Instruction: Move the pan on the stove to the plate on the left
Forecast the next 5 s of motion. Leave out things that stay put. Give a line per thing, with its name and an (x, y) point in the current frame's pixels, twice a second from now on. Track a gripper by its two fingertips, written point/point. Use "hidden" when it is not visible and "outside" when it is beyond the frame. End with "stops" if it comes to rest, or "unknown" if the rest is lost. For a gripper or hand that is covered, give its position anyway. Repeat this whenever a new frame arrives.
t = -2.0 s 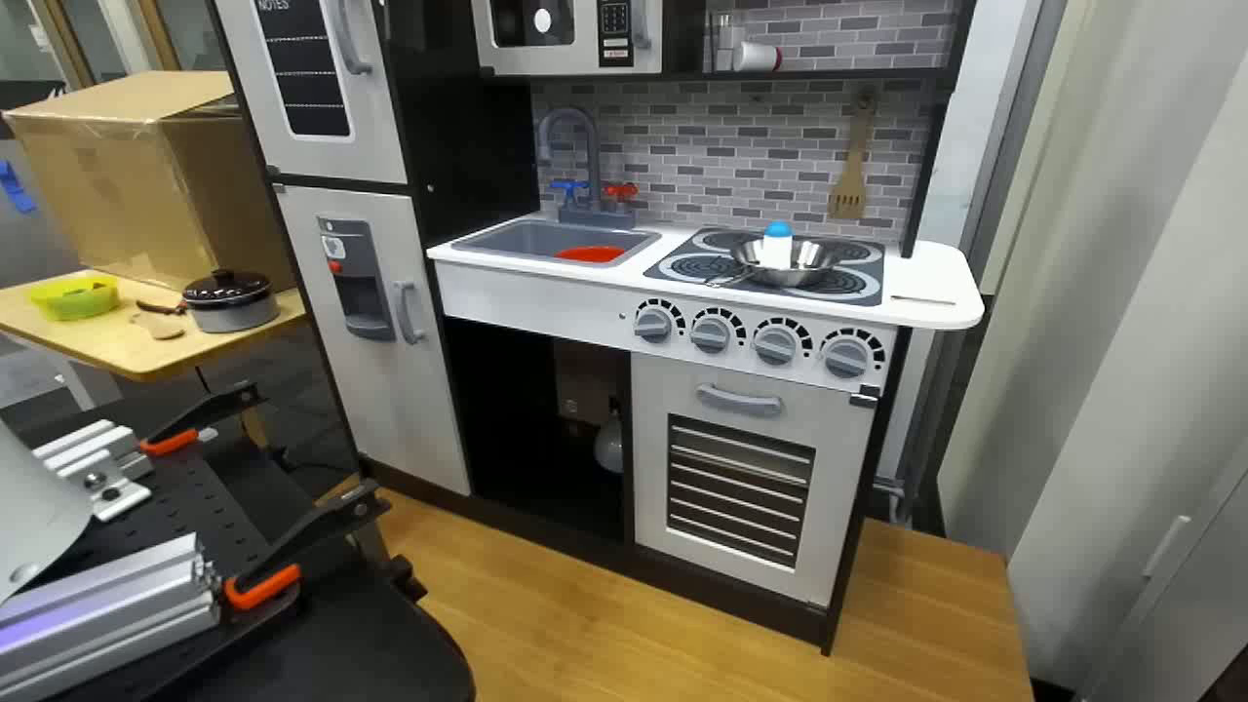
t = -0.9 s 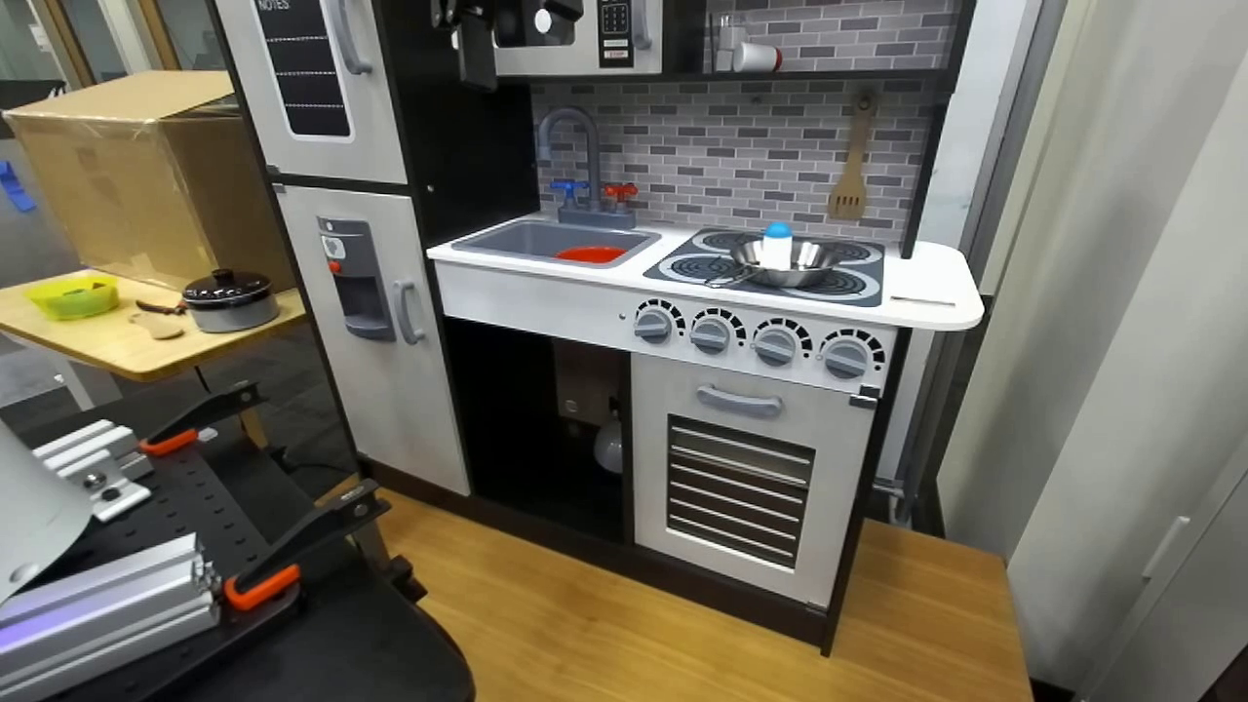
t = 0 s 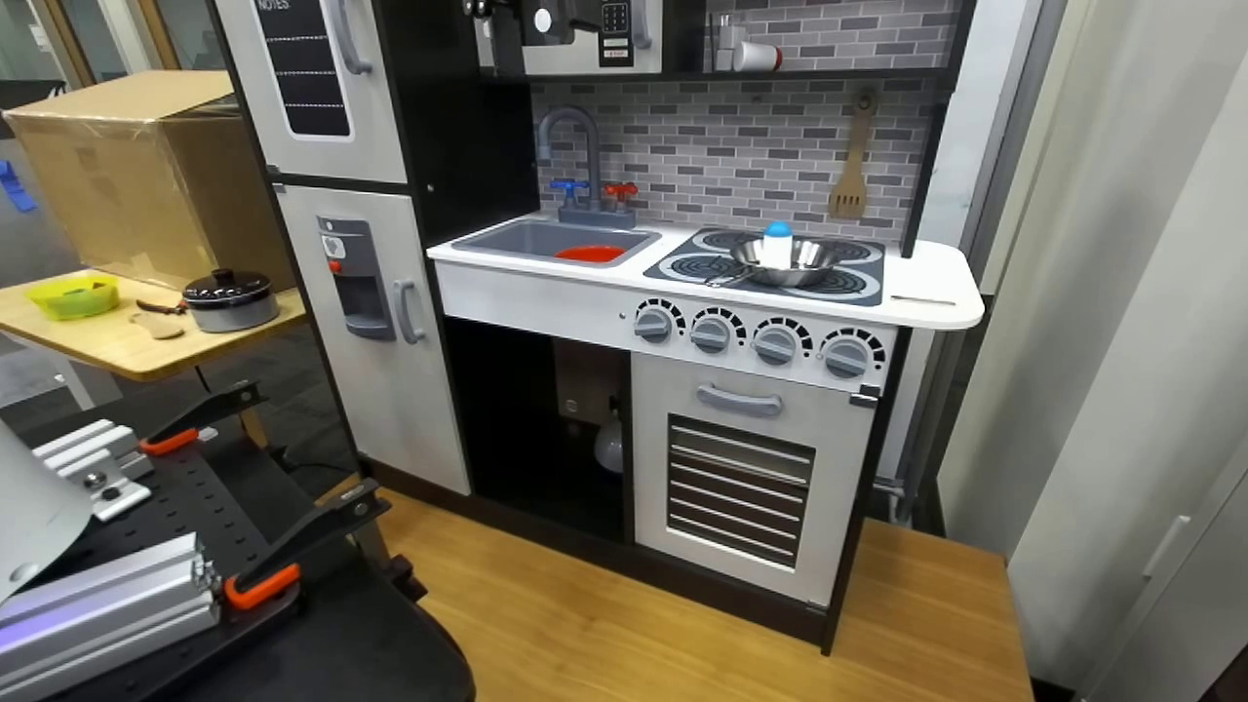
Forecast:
black two-finger gripper: (509, 80)/(554, 45) (573, 120)/(653, 91) (571, 125)/(643, 111) (565, 128)/(625, 129) (610, 139)/(675, 143) (633, 157)/(700, 161) (637, 165)/(705, 168) (639, 166)/(706, 170) (681, 192)/(753, 192) (703, 211)/(777, 213) (699, 230)/(773, 233)

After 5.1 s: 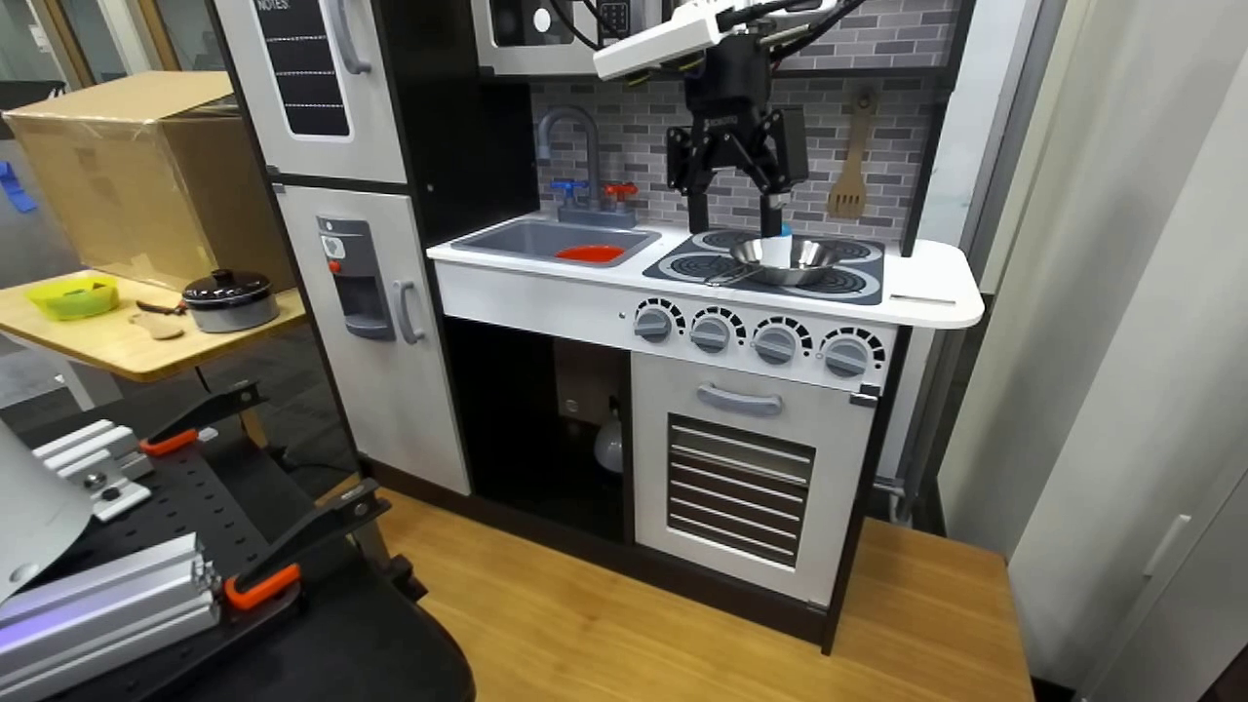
small silver pan: (782, 263) (782, 263) (782, 263) (782, 263) (782, 263) (783, 263) (794, 265) (795, 265) (802, 245) (802, 225) (783, 190)
white shaker with blue cap: (776, 248) (776, 248) (776, 248) (776, 248) (776, 248) (777, 248) (784, 250) (786, 250) (791, 229) (791, 210) (771, 176)
black two-finger gripper: (698, 232)/(772, 236) (696, 247)/(768, 255) (694, 261)/(764, 273) (698, 265)/(768, 279) (699, 266)/(767, 279) (705, 273)/(757, 283) (720, 279)/(737, 285) (721, 279)/(739, 285) (728, 262)/(746, 268) (731, 244)/(751, 249) (722, 216)/(746, 220)

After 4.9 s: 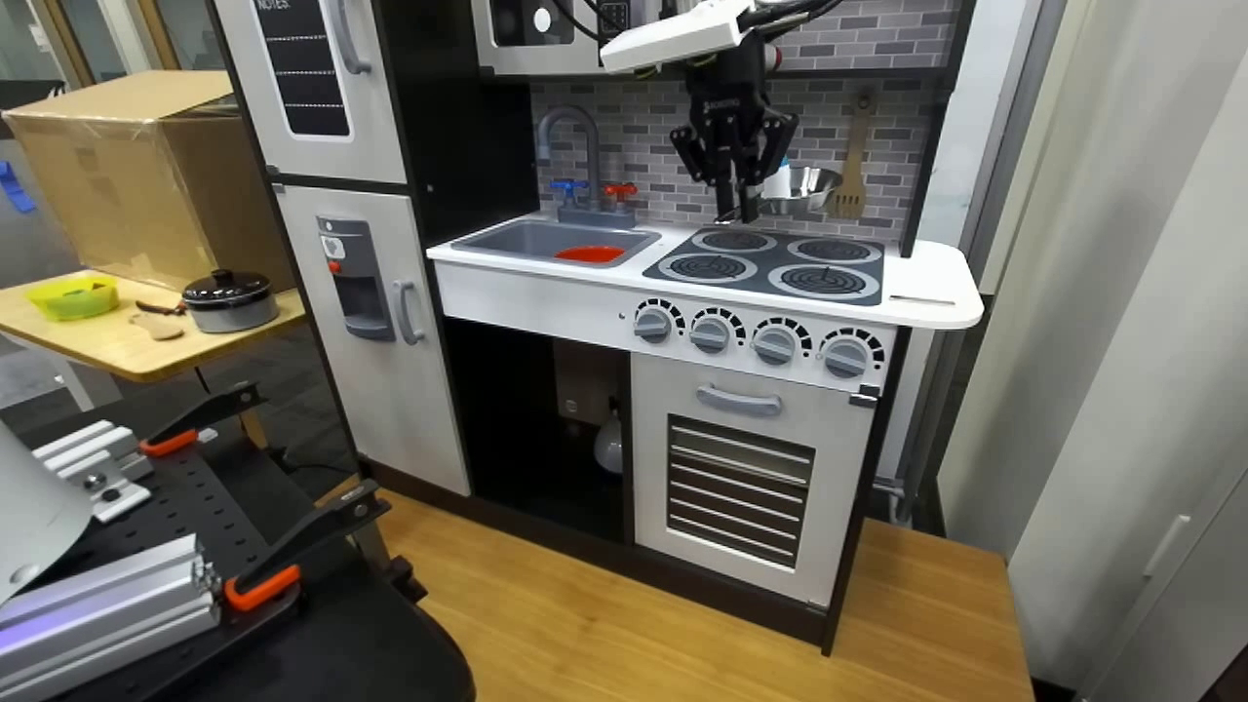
small silver pan: (788, 191) (749, 184) (723, 174) (714, 170) (707, 187) (696, 209) (680, 229) (674, 241) (677, 247) stops
white shaker with blue cap: (776, 177) (738, 168) (710, 160) (697, 160) (694, 179) (681, 201) (661, 219) (656, 228) (664, 234) (675, 241) (684, 248)
black two-finger gripper: (725, 216)/(749, 220) (702, 215)/(725, 215) (690, 211)/(716, 207) (690, 211)/(716, 205) (694, 229)/(719, 223) (695, 247)/(722, 239) (685, 262)/(712, 254) (682, 271)/(708, 264) (682, 273)/(718, 263) (667, 266)/(733, 247) (651, 259)/(745, 233)

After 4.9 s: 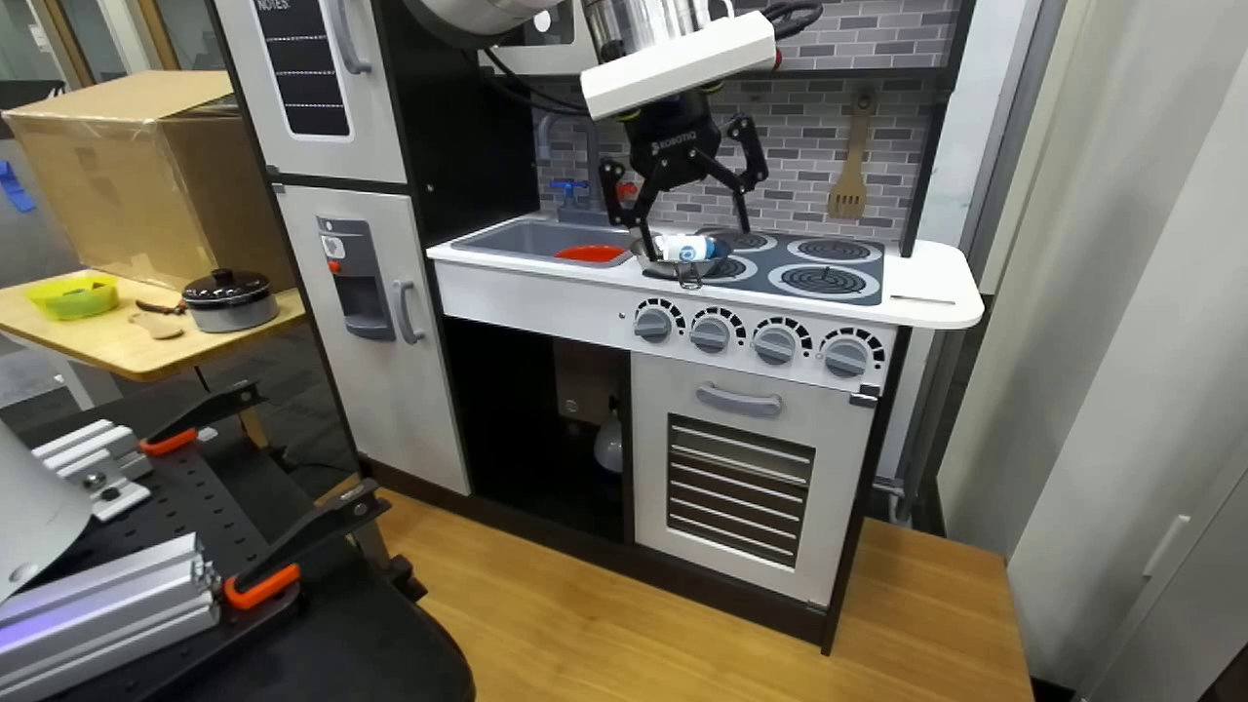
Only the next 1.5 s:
black two-finger gripper: (653, 259)/(747, 234) (637, 254)/(734, 230) (550, 223)/(649, 221) (525, 211)/(622, 211)

